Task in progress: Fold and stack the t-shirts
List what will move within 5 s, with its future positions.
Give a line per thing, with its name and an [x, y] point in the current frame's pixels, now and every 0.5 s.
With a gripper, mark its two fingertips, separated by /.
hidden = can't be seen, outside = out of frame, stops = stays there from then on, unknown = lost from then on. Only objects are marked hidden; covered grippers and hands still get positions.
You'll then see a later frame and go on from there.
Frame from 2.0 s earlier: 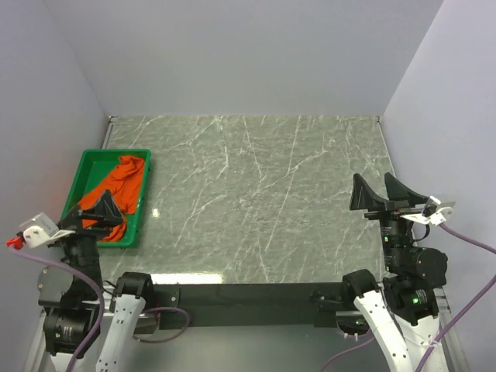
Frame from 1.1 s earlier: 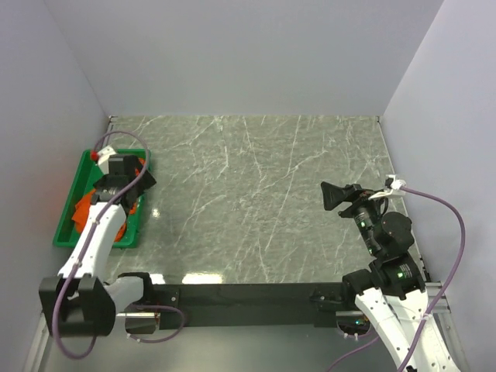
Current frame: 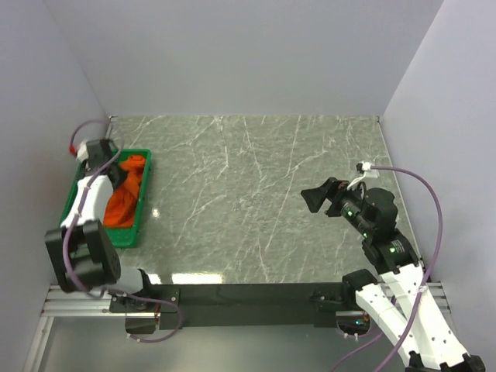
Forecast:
orange t-shirt: [119, 192] [216, 128] [250, 200] [250, 202] [253, 202] [250, 200] [261, 189] [262, 152] [262, 166] [291, 177] [273, 191]
robot's left gripper: [121, 179]/[121, 179] [196, 125]/[197, 124] [205, 195]/[229, 190] [216, 228]/[237, 223] [229, 224]/[243, 219] [224, 222]/[224, 222] [186, 197]/[186, 197] [172, 133]/[172, 133] [161, 152]/[161, 152] [167, 149]/[167, 149] [190, 186]/[195, 185]
robot's right gripper: [302, 191]/[322, 191] [311, 185]/[333, 186] [296, 192]/[318, 193] [261, 214]/[275, 210] [250, 217]/[264, 213] [265, 211]/[265, 211] [321, 158]/[321, 158] [366, 105]/[366, 105] [377, 133]/[377, 133] [424, 100]/[424, 100] [333, 124]/[335, 125]

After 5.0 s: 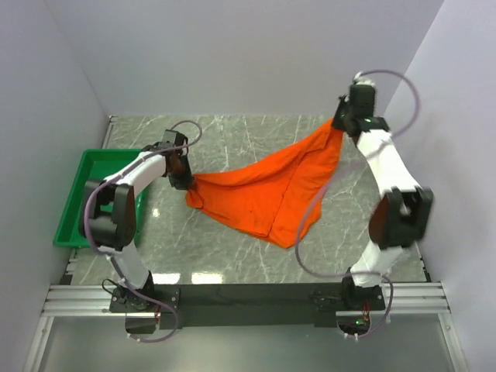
orange t-shirt: [273, 191] [267, 194] [267, 194] [267, 194] [267, 194] [265, 191] [265, 191] [266, 191] [273, 198] [273, 213] [273, 221]
robot's left gripper: [190, 188]/[193, 188] [221, 173]/[243, 176] [259, 217]/[274, 227] [268, 228]/[270, 229] [261, 210]/[261, 210] [191, 99]/[213, 103] [180, 149]/[206, 147] [161, 202]/[186, 197] [176, 205]/[199, 201] [194, 210]/[216, 206] [202, 192]/[221, 190]
robot's right gripper: [336, 121]/[337, 121] [320, 144]/[338, 152] [313, 189]/[328, 199] [313, 196]/[327, 206] [312, 196]/[326, 205] [306, 198]/[321, 206] [257, 204]/[271, 201] [241, 229]/[250, 223] [272, 237]/[272, 237] [277, 262]/[277, 262] [273, 233]/[285, 228]

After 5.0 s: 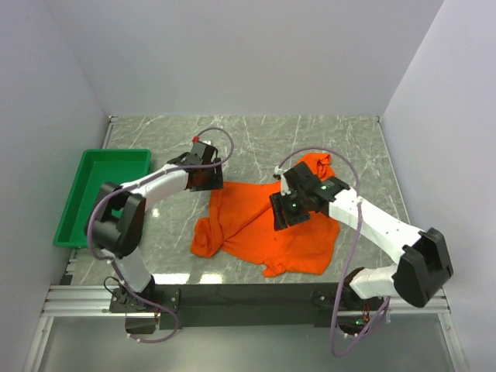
robot's left gripper: [204, 189]/[221, 187] [208, 182]/[221, 184] [212, 181]/[221, 183] [221, 183]/[221, 183] [214, 189]/[214, 189] [209, 189]/[209, 189] [204, 187]/[204, 187] [196, 184]/[196, 184] [182, 187]/[182, 187] stops
robot's right gripper: [275, 229]/[287, 225] [282, 219]/[294, 217] [281, 217]/[293, 215] [291, 187]/[302, 189] [323, 162]/[333, 170] [331, 154]/[340, 166] [326, 147]/[333, 160] [326, 154]/[326, 154] [328, 141]/[332, 145] [320, 150]/[328, 159] [317, 152]/[320, 156]

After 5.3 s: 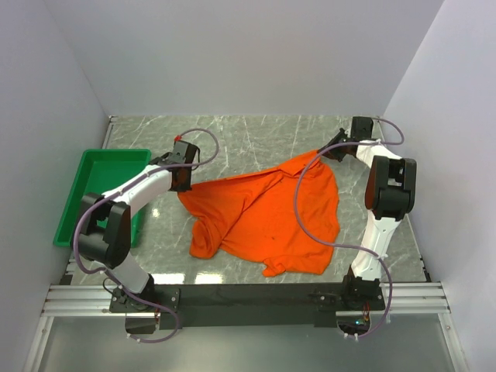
orange t-shirt: [267, 216] [254, 172] [240, 123] [265, 163] [268, 192] [256, 194] [253, 187] [253, 188] [253, 191] stops
robot's left gripper: [179, 188]/[179, 188] [165, 121]/[165, 121] [123, 102]/[123, 102] [108, 112]/[108, 112] [166, 127]/[166, 127] [175, 143]/[175, 143] [173, 144]/[173, 144] [168, 142]/[168, 142] [170, 147]/[170, 147] [173, 159]/[173, 159] [173, 167]/[174, 167]
robot's right gripper: [319, 152]/[319, 152] [337, 97]/[337, 97] [388, 68]/[388, 68] [439, 78]/[439, 78] [375, 74]/[375, 74] [320, 131]/[320, 131] [322, 117]/[322, 117] [323, 123]/[323, 123] [326, 141]/[326, 141] [324, 154]/[324, 154] [321, 166]/[321, 166]

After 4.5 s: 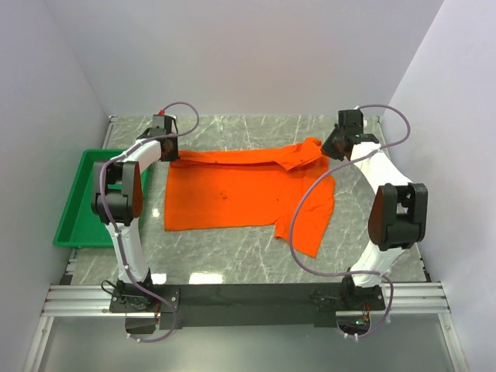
orange t-shirt: [253, 193] [253, 194] [253, 194] [253, 194] [253, 204] [254, 214] stops
robot's left gripper: [173, 159]/[173, 159] [172, 168]/[175, 168] [159, 164]/[181, 158] [178, 215]/[192, 207] [180, 227]/[189, 220] [173, 242]/[186, 229] [166, 204]/[176, 191] [172, 196]/[179, 185] [172, 194]/[177, 187] [171, 193]/[173, 191] [171, 190]/[171, 190]
robot's right gripper: [324, 152]/[324, 152] [320, 167]/[320, 167] [315, 167]/[328, 175] [297, 197]/[310, 202] [298, 219]/[312, 224] [312, 230]/[325, 240] [274, 183]/[282, 183] [237, 183]/[242, 179] [232, 187]/[235, 183] [230, 192]/[232, 189] [232, 192]/[232, 192]

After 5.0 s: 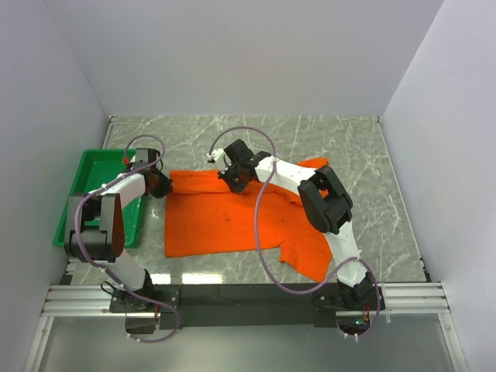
robot's left gripper: [171, 190]/[171, 190] [170, 185]/[170, 185] [168, 203]/[171, 200] [160, 176]/[176, 167] [172, 185]/[186, 178] [171, 184]/[185, 178] [170, 182]/[183, 176] [169, 182]/[183, 175] [167, 176]/[189, 167] [144, 165]/[169, 154] [137, 188]/[163, 177]
robot's right gripper: [232, 192]/[232, 192] [234, 190]/[234, 190] [241, 191]/[241, 191] [315, 150]/[323, 154] [325, 160]/[332, 168] [319, 157]/[325, 164] [323, 158]/[323, 158] [331, 158]/[332, 159] [336, 151]/[344, 158] [286, 182]/[296, 181] [283, 197]/[288, 194]

